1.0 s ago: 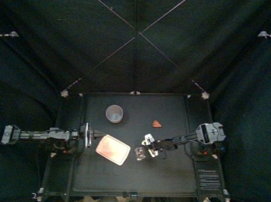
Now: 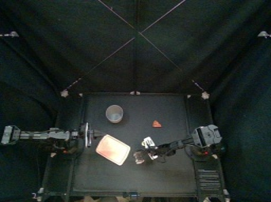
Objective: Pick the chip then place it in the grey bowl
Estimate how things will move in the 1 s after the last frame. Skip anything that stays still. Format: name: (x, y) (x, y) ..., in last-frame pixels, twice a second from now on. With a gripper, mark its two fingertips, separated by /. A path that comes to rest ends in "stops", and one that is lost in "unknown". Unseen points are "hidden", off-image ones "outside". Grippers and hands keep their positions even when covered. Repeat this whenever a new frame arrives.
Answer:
small clear cup: (139, 157) (138, 153) (130, 151)
right gripper: (136, 155)/(138, 158) (136, 152)/(137, 154) (129, 149)/(130, 151)

